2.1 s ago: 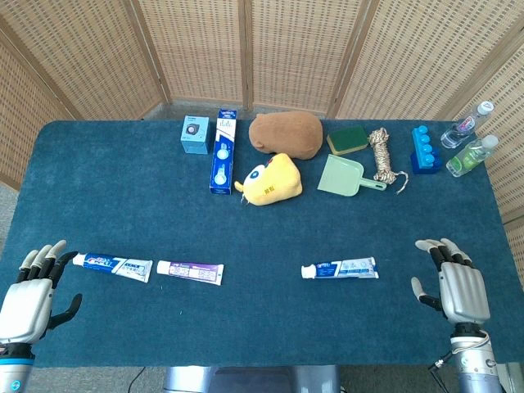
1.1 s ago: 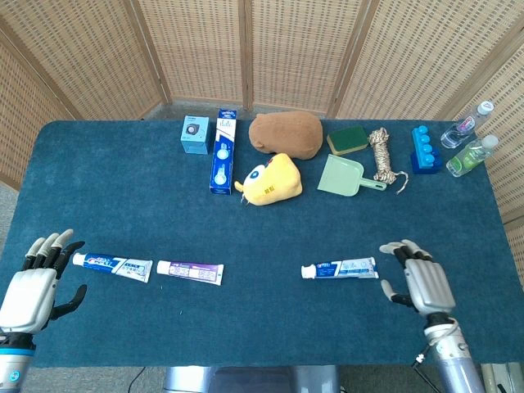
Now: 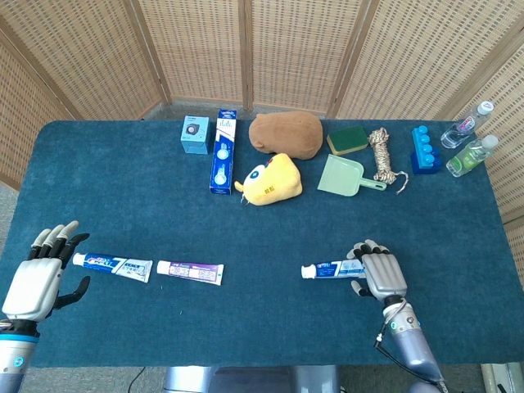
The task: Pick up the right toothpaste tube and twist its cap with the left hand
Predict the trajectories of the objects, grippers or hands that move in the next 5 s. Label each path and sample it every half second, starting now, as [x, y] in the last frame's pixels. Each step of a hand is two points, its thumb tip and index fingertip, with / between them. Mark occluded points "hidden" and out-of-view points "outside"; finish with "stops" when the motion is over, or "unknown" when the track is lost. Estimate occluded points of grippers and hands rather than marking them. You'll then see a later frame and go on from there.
blue and white toothpaste tube: [340, 269] [340, 269] [334, 269] [327, 269] [323, 269] [314, 271] [302, 273] [293, 269] [292, 270] stops
left robot hand: [88, 278]/[88, 235] [86, 278]/[85, 235] [82, 278]/[80, 235] [80, 280]/[79, 236] [93, 278]/[95, 235] [131, 271]/[139, 232] [179, 266]/[193, 231] [218, 268]/[234, 238] [238, 266]/[253, 239] [245, 267]/[261, 241] [248, 265]/[262, 246]
right robot hand: [354, 282]/[348, 256] [351, 281]/[346, 257] [345, 279]/[341, 259] [337, 277]/[337, 262] [333, 276]/[335, 263] [325, 278]/[326, 265] [313, 281]/[314, 266] [304, 277]/[305, 263] [303, 278]/[304, 264] stops

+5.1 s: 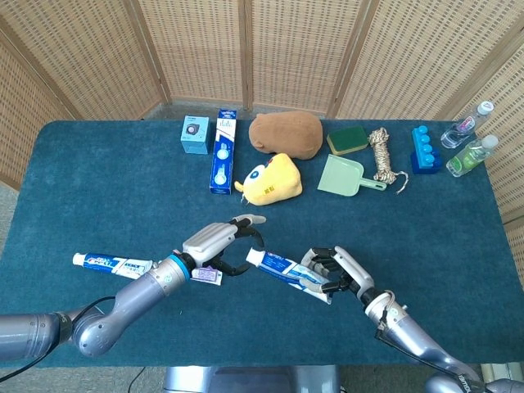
blue and white toothpaste tube: [289, 273] [291, 273] [293, 268] [296, 264] [300, 258] [304, 251] [309, 246] [327, 248] [339, 254] [344, 254] [347, 257]
left robot hand: [249, 264]/[262, 246] [252, 262]/[261, 249] [251, 261]/[260, 246] [252, 260]/[260, 246] [249, 258]/[253, 249] [251, 259]/[254, 250] [239, 257]/[245, 245] [181, 247]/[190, 225] [105, 269]/[111, 245] [80, 276]/[82, 252] [70, 278]/[71, 251]
right robot hand: [300, 281]/[302, 265] [302, 280]/[304, 265] [306, 273]/[307, 260] [308, 269]/[309, 256] [314, 260]/[315, 248] [317, 252]/[318, 242] [320, 249]/[321, 239] [337, 251]/[339, 240] [351, 254]/[351, 242] [370, 244]/[365, 227] [394, 243]/[396, 214]

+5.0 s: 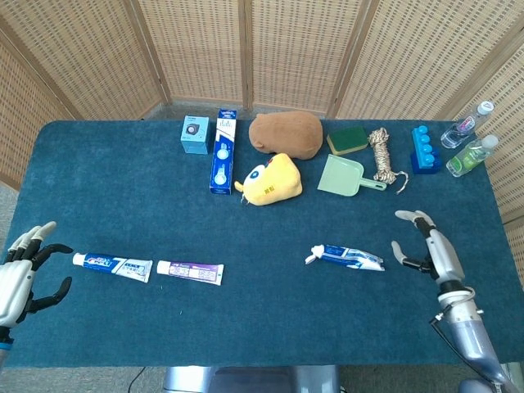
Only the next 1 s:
left robot hand: [70, 278]/[71, 251] [56, 286]/[56, 255] [56, 291]/[56, 257]
right robot hand: [394, 243]/[396, 214] [431, 260]/[427, 237] [438, 275]/[435, 251]

